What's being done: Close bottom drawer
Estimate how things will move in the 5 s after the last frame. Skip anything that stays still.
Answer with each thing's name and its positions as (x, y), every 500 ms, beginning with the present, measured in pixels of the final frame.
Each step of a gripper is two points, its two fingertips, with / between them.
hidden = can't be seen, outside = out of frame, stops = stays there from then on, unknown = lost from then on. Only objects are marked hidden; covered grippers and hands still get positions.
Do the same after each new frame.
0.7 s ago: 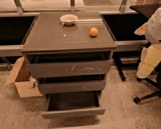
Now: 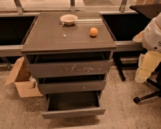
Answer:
robot gripper with yellow fingers: (133, 40)/(138, 81) (128, 56)/(134, 93) (124, 72)/(129, 104) (115, 80)/(121, 111) (106, 88)/(112, 117) (103, 93)/(109, 121) (100, 95)/(107, 122) (96, 100)/(104, 125) (93, 108)/(99, 126) (91, 117)/(94, 124) (91, 119)/(93, 123)

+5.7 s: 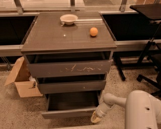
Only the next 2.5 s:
gray drawer: (73, 104) (73, 104) (73, 104) (73, 102) (73, 99) (73, 94)
robot gripper with yellow fingers: (91, 121)/(93, 122) (90, 120)/(91, 121) (88, 118)/(90, 119) (88, 114)/(89, 117) (87, 109)/(89, 116) (89, 101)/(93, 116)

